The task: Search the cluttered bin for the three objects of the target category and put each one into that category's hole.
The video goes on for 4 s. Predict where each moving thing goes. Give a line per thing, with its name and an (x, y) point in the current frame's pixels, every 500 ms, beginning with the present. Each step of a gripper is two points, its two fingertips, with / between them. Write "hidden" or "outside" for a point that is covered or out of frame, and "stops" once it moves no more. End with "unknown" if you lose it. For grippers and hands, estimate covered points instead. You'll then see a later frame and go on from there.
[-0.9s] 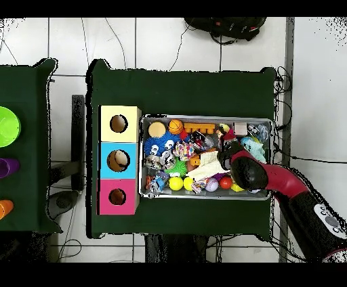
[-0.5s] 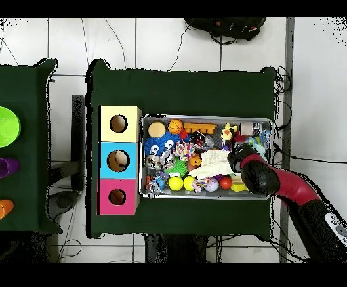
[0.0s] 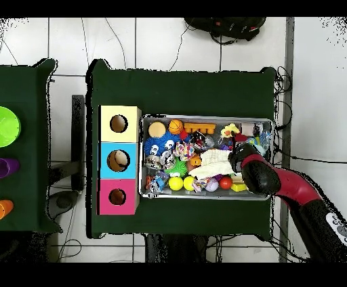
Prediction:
yellow plush toy keychain: (230, 131) (232, 130) (233, 129) (234, 129) (228, 126) (199, 135) (172, 155) (162, 174) (145, 188)
gripper: (233, 134)/(234, 137) (237, 134)/(237, 134) (236, 133)/(236, 133) (239, 135)/(239, 135) (236, 130)/(236, 130) (209, 136)/(209, 136) (178, 155)/(178, 155) (166, 177)/(166, 177) (154, 191)/(154, 191)

